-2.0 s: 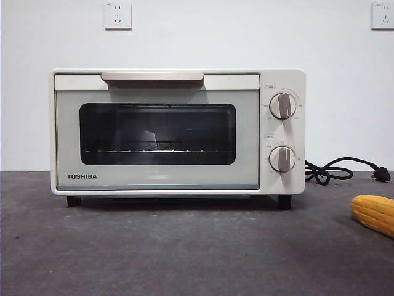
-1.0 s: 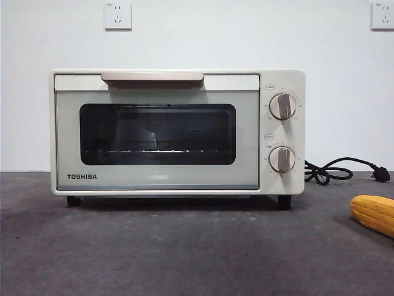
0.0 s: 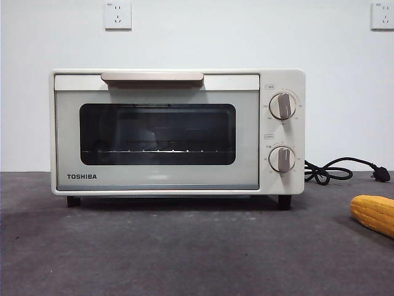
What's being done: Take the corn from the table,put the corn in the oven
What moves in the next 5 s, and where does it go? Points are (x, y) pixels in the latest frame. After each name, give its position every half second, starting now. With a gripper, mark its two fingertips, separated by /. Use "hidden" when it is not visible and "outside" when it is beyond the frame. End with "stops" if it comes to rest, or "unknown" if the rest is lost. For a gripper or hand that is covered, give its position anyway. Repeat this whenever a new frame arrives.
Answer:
yellow corn cob: (387, 216) (387, 216) (387, 216) (387, 216) (387, 216) (386, 216) (384, 208) (380, 140) (374, 56) hidden hidden
left gripper: outside outside outside outside outside outside outside outside (99, 31)/(102, 26) (133, 58)/(136, 54) (150, 69)/(154, 65)
right gripper: outside outside outside (372, 136)/(393, 133) (376, 189)/(393, 185) (389, 219)/(393, 213) (393, 211)/(393, 204) (388, 140)/(393, 134) (378, 51)/(393, 47) outside outside

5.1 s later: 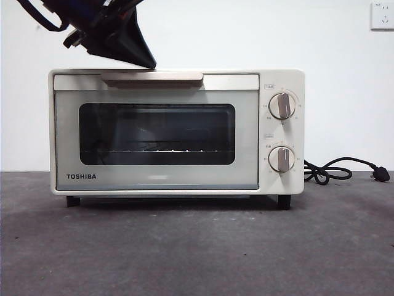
yellow corn cob: hidden hidden hidden hidden (308, 17) (205, 131) (189, 128) (181, 145) (194, 144) (199, 144) (199, 144)
oven door with glass window: (157, 132) (156, 133) (149, 153) (148, 203) stops
left gripper: (152, 68)/(156, 65) (152, 78)/(157, 76) (146, 121)/(152, 118) (108, 151)/(114, 149) outside outside outside outside outside outside outside
right gripper: outside outside outside outside (311, 8)/(342, 16) (210, 135)/(226, 128) (190, 129)/(210, 120) (180, 137)/(213, 126) (189, 139)/(223, 129) (209, 145)/(241, 131) (205, 32)/(248, 40)

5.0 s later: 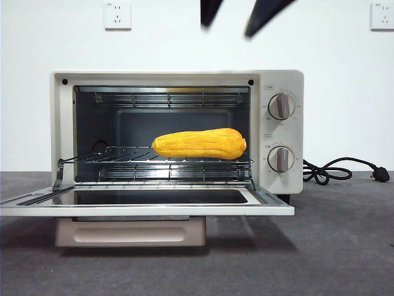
oven door with glass window: (148, 203) (148, 203) (148, 203) (148, 192) (153, 158) (158, 132) stops
left gripper: outside outside outside (22, 226)/(27, 221) (46, 167)/(50, 163) (58, 95)/(62, 90) (37, 53)/(41, 49) outside outside outside outside

